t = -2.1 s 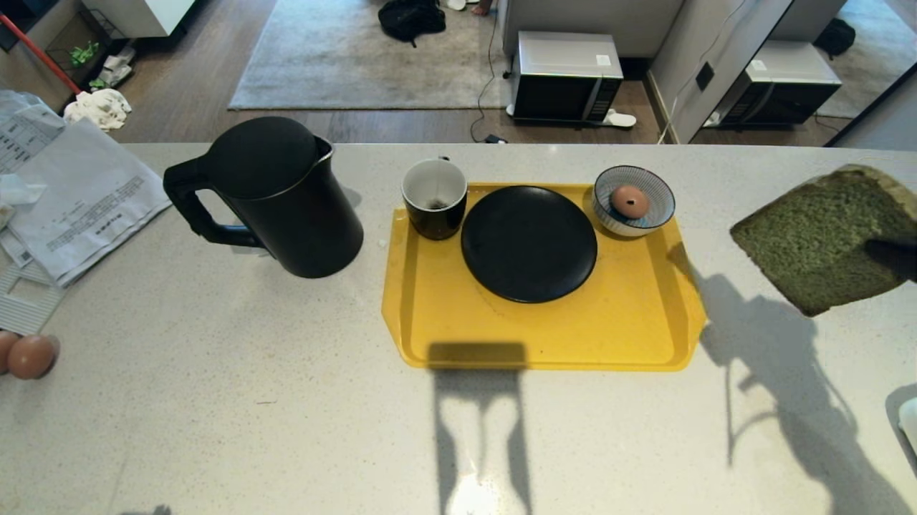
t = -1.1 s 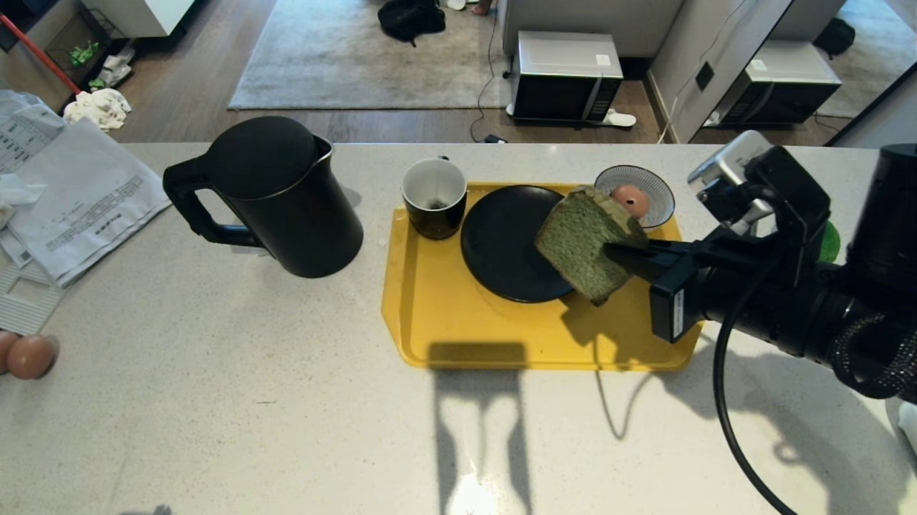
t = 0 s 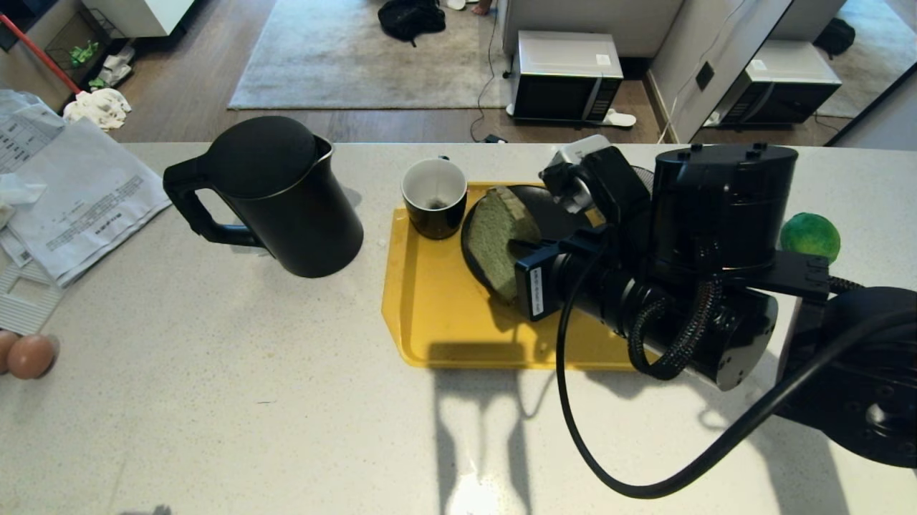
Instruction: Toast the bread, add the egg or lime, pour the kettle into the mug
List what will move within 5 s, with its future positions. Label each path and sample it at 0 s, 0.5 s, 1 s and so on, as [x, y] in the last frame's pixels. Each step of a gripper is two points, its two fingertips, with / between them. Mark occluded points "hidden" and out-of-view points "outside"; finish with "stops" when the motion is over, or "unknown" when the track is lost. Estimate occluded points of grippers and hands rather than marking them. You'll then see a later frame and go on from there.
slice of green bread: [506, 245] [496, 260] [503, 267] [518, 254] [522, 255] [527, 259] [533, 259] stops
robot's right gripper: [518, 245]/[521, 243] [501, 264]/[504, 263] [522, 264]/[525, 263] [539, 249]/[542, 249] [542, 254]/[545, 253] [553, 258]/[556, 258] [542, 265]/[575, 254] [551, 260]/[607, 237] [568, 236]/[640, 208] [650, 176]/[700, 162] [815, 118]/[817, 118]

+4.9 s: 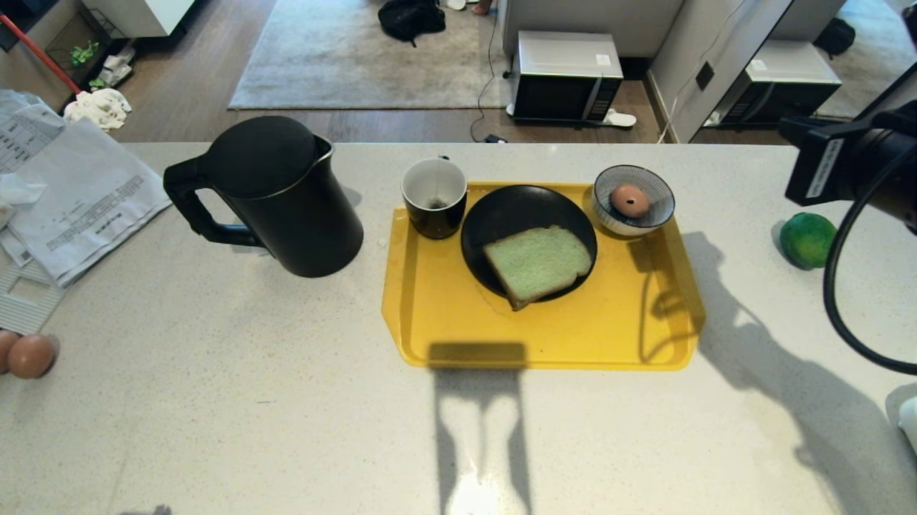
slice of green bread: [536, 265] [536, 265] [536, 265] [536, 265] [536, 265] [536, 265] [536, 265] [536, 265] [536, 265] [533, 251] [531, 227]
green lime: [810, 240] [810, 240] [810, 240] [808, 240] [806, 240] [805, 240] [805, 240] [805, 240] [805, 240] [798, 227] [786, 205]
robot's right gripper: [786, 126]/[788, 126] outside outside outside outside outside stops

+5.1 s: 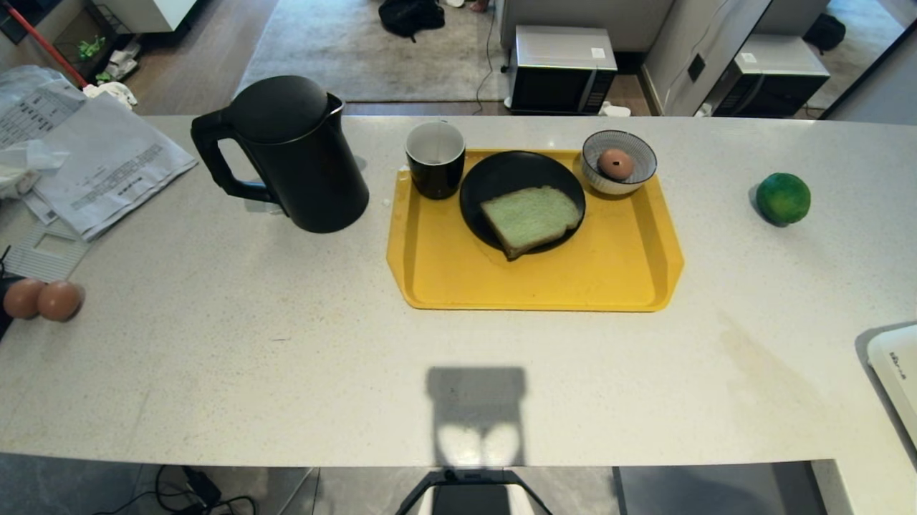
slice of green bread: [530, 220] [509, 220] [364, 235] [214, 284] [96, 350] [82, 359] [82, 359] [82, 359] [82, 359] [97, 350] [145, 321]
green lime: [782, 199] [758, 191] [597, 150] [445, 141] [332, 157] [319, 160] [319, 160] [319, 160] [319, 160] [335, 158] [380, 150]
robot's right gripper: outside outside outside outside outside outside outside [872, 369]/[873, 369] [835, 369]/[837, 369] [780, 265]/[782, 265] [772, 263]/[773, 262]

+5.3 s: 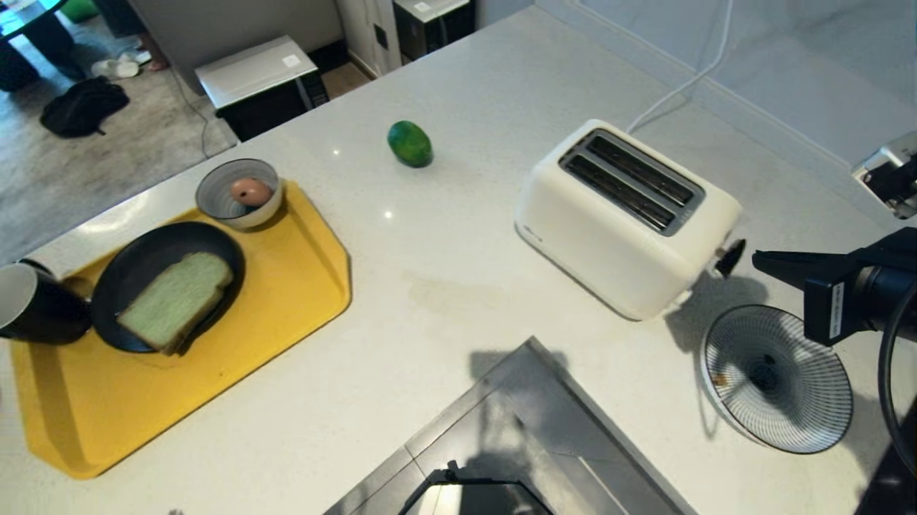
slice of green bread: [176, 302] [326, 244] [384, 232] [384, 232] [384, 232] [384, 232] [384, 232] [383, 242] [383, 253] [380, 278] [380, 278]
green lime: [410, 145] [559, 144] [620, 153] [620, 153] [620, 153] [620, 153] [620, 153] [623, 162] [625, 170] [632, 189] [632, 189]
robot's right gripper: [761, 262]/[762, 261] [761, 259]/[762, 258] [750, 242]/[752, 242] [747, 242]/[748, 242] [748, 239]/[749, 238] [749, 235]/[750, 235] [752, 227]/[753, 227] [748, 214]/[749, 213] [740, 213]/[742, 212] [732, 215]/[734, 215] [679, 186]/[695, 179]

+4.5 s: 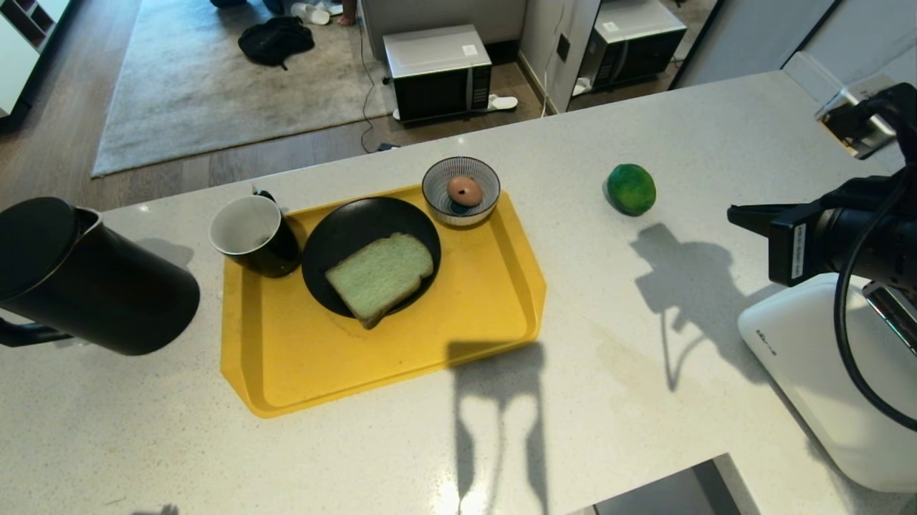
green lime: [632, 189] [632, 189] [632, 189] [632, 189] [632, 189] [632, 189] [631, 189] [630, 189] [641, 178] [714, 191] [708, 227]
robot's right gripper: [734, 215]/[735, 215] [685, 185]/[697, 180] [630, 199]/[680, 180] [618, 195]/[678, 179] [608, 189]/[670, 178] [604, 190]/[665, 179] [601, 194]/[660, 184] [611, 193]/[647, 187] [619, 181]/[654, 176] [684, 181]/[728, 175] [709, 242]/[758, 225]

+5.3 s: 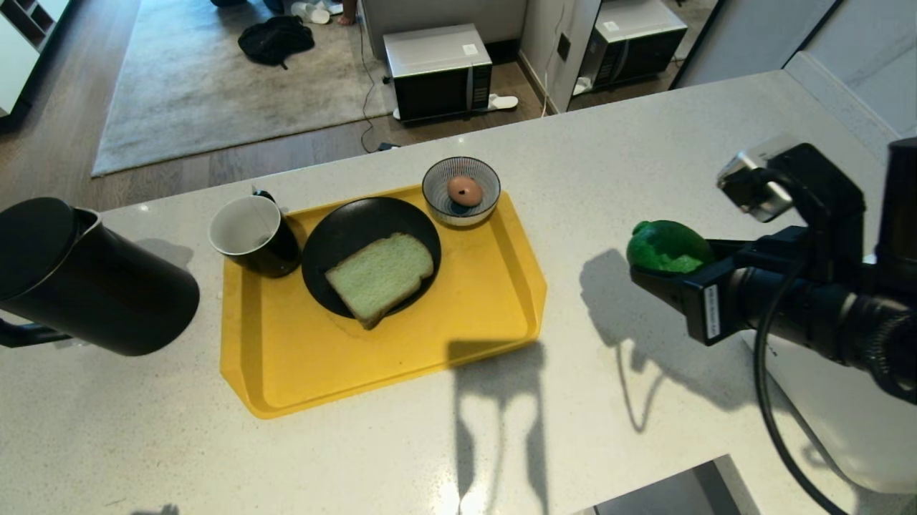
green lime: [671, 255] [605, 270] [539, 286] [490, 296] stops
robot's right gripper: [643, 270]/[692, 248] [552, 294]/[596, 265] [505, 302]/[544, 273] [476, 306]/[511, 278] [462, 306]/[495, 279] [460, 311]/[503, 275] [468, 299]/[525, 254] [548, 243]/[618, 203] [700, 173]/[702, 172] [914, 140]/[915, 139] outside

